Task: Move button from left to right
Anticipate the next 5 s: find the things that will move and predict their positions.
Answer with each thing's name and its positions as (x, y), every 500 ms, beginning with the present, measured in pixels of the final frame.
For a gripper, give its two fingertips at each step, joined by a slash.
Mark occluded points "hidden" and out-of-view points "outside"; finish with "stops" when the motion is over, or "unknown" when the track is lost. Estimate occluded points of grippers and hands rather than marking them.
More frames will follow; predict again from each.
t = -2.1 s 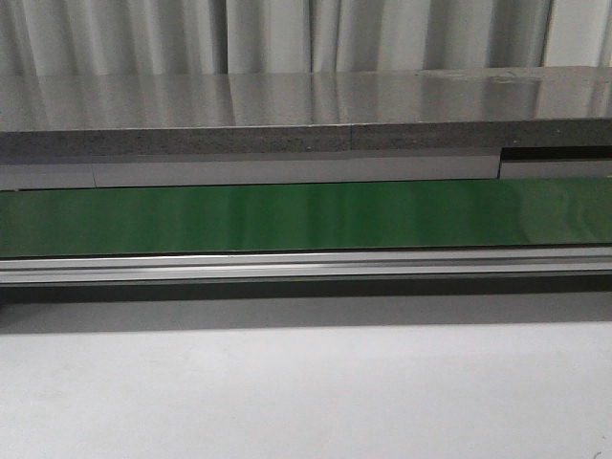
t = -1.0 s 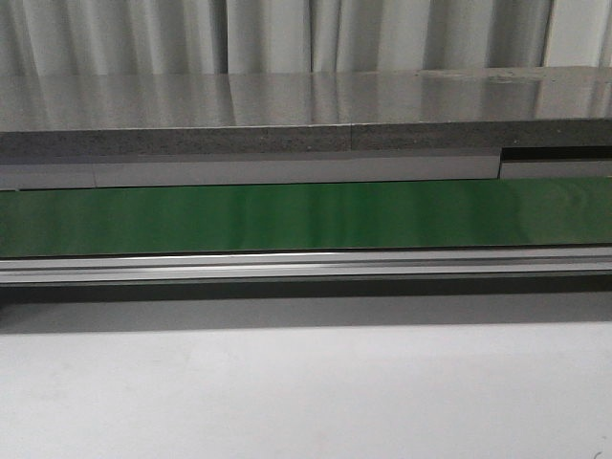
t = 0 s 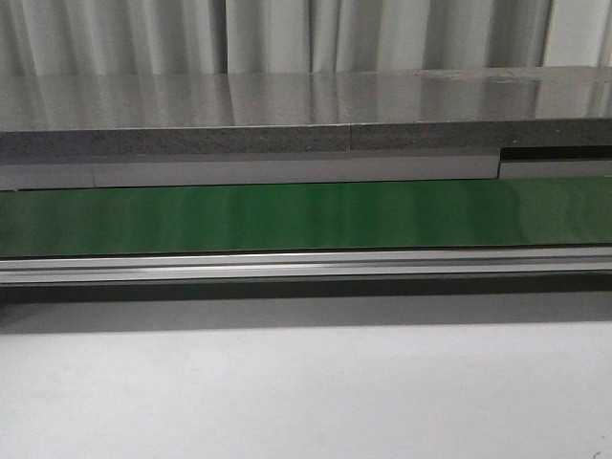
black push button with yellow cap: hidden hidden (2, 207) (26, 208) (66, 211) (110, 213) (160, 211) (210, 210) (258, 209) (303, 208) (351, 207)

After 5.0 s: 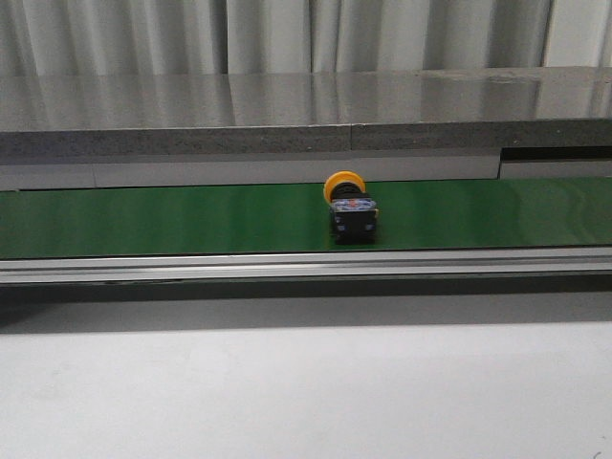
black push button with yellow cap: (351, 207) (400, 206) (450, 205) (501, 204) (522, 168) hidden hidden hidden hidden hidden hidden
robot's right gripper: outside outside (504, 124)/(576, 124) (482, 180)/(546, 176) (502, 206)/(547, 202) outside outside outside outside outside outside

